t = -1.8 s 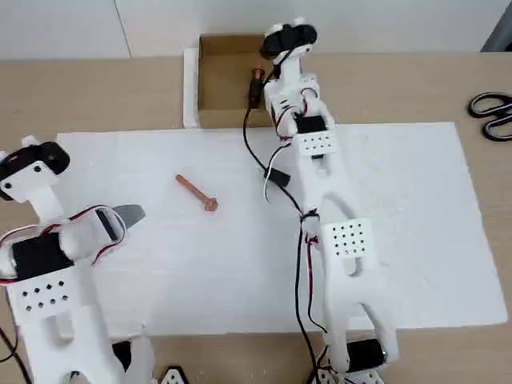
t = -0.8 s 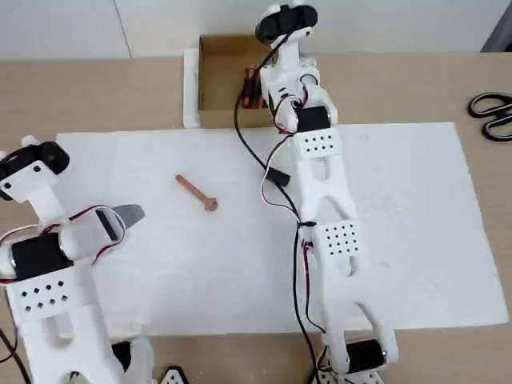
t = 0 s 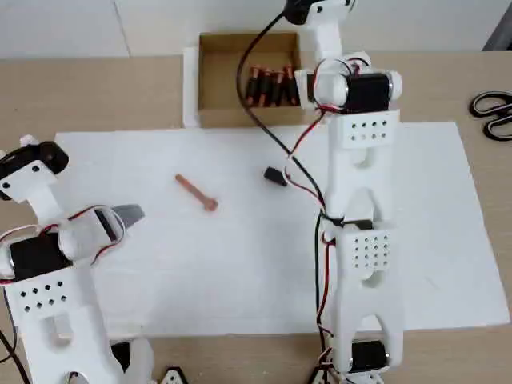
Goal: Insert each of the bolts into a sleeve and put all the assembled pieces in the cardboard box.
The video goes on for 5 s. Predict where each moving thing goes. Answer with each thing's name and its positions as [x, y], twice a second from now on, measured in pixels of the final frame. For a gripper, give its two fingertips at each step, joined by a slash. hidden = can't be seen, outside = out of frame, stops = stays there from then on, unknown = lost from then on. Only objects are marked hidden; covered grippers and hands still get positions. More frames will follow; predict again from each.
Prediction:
black sleeve: [277, 177] [277, 177] [277, 177] [276, 177] [276, 177] [291, 170] [319, 165] [343, 174] [350, 183] stops
left gripper: [86, 234]/[145, 212] [86, 234]/[144, 212] [86, 234]/[144, 212] [86, 234]/[145, 212] [86, 234]/[145, 212] [87, 232]/[146, 217] [107, 219]/[165, 220] [145, 192]/[188, 216] [169, 176]/[187, 210] [186, 176]/[192, 201] [194, 182]/[194, 198]
right gripper: [312, 86]/[346, 82] [322, 101]/[355, 94] [289, 151]/[312, 134] [270, 184]/[285, 162] [271, 185]/[282, 168] [287, 176]/[296, 164] [313, 171]/[323, 159] [337, 180]/[345, 166] [346, 190]/[352, 176] stops

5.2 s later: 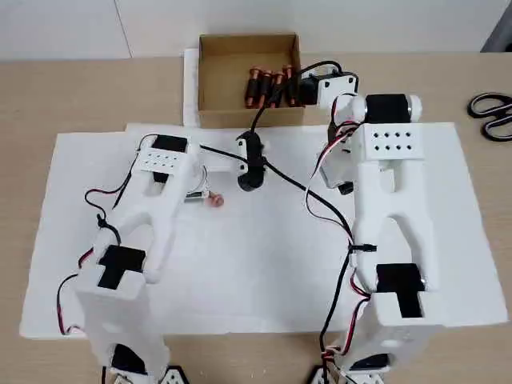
copper-coloured bolt: [198, 194] [214, 194] [187, 190] [186, 191] [186, 192] [186, 192] [188, 193] [190, 182] [175, 161] [168, 148] [177, 150]
black sleeve: [350, 186] [350, 186] [350, 186] [350, 186] [350, 186] [350, 186] [350, 193] [350, 193] [356, 180] [362, 172] [354, 184]
left gripper: [196, 188]/[194, 199] [205, 190]/[204, 200] [190, 181]/[198, 190] [183, 179]/[191, 194] [176, 178]/[185, 199] [183, 181]/[191, 208] [190, 186]/[194, 202] [192, 176]/[197, 188] [174, 154]/[183, 162] [163, 139]/[175, 144] [171, 138]/[184, 141]
right gripper: [346, 194]/[351, 179] [346, 194]/[351, 179] [346, 194]/[351, 179] [346, 194]/[351, 179] [346, 194]/[351, 179] [346, 194]/[351, 179] [346, 200]/[350, 186] [346, 200]/[350, 186] [348, 186]/[362, 175] [350, 177]/[371, 169] [343, 187]/[365, 180]

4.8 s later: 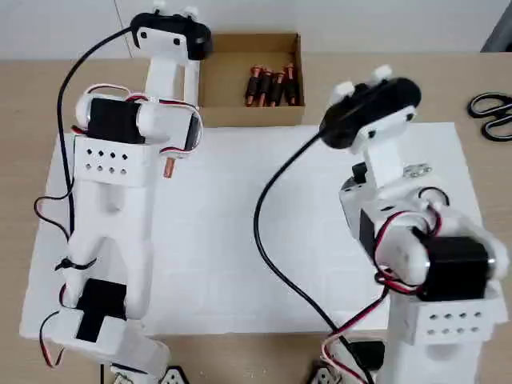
copper-coloured bolt: [173, 150] [183, 151] [192, 152] [194, 130] [206, 121] [227, 139] [245, 155] [253, 167] [256, 175] [258, 183] [259, 193]
black sleeve: [362, 177] [342, 195] [322, 212] [307, 218] [295, 212] [281, 207] [273, 211] [272, 213] [271, 214] stops
left gripper: [168, 139]/[181, 142] [177, 137]/[190, 139] [185, 136]/[199, 137] [186, 113]/[203, 114] [197, 104]/[214, 104] [219, 120]/[236, 120] [238, 140]/[256, 138] [248, 154]/[265, 152] [251, 163]/[267, 163] [253, 172]/[270, 173] [253, 183]/[269, 184]
right gripper: [350, 180]/[373, 173] [331, 197]/[352, 190] [312, 214]/[331, 207] [296, 218]/[316, 210] [282, 209]/[304, 203] [268, 204]/[290, 199] [260, 208]/[281, 202] [260, 210]/[280, 203] [259, 211]/[279, 204] stops

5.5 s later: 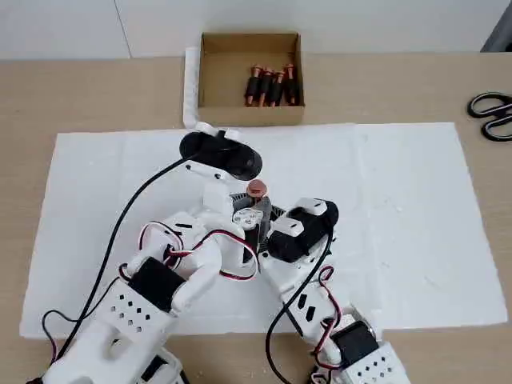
copper-coloured bolt: [258, 205] [264, 218] [265, 218] [285, 169] [286, 110] [267, 68] [260, 79] [257, 85] stops
black sleeve: [266, 218] [266, 218] [266, 218] [285, 170] [286, 111] [267, 68] [260, 76] [258, 80] stops
assembled bolt and sleeve: [253, 85] [253, 85] [253, 85] [253, 85] [253, 85] [253, 85] hidden [242, 85] stops
left gripper: [250, 194]/[266, 197] [242, 209]/[277, 222] [205, 192]/[258, 198] [181, 197]/[235, 201] [167, 199]/[220, 202] [167, 198]/[217, 201] [166, 198]/[216, 201] [164, 199]/[214, 202] [157, 201]/[209, 205] [154, 200]/[207, 205] [167, 198]/[216, 202]
right gripper: [255, 214]/[274, 206] [253, 214]/[275, 205] [253, 214]/[275, 206] [271, 164]/[294, 158] [273, 103]/[295, 99] [256, 63]/[276, 59] [251, 70]/[279, 65] [270, 74]/[315, 68] [314, 83]/[371, 78] [358, 113]/[427, 110] [371, 197]/[432, 195]

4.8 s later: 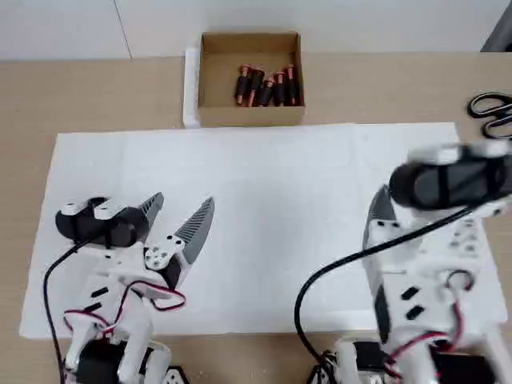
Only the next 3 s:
left gripper: [161, 192]/[213, 197] [173, 208]/[220, 211] [176, 222]/[221, 225] stops
right gripper: [385, 185]/[459, 181] [355, 214]/[403, 213] [345, 232]/[390, 229] stops

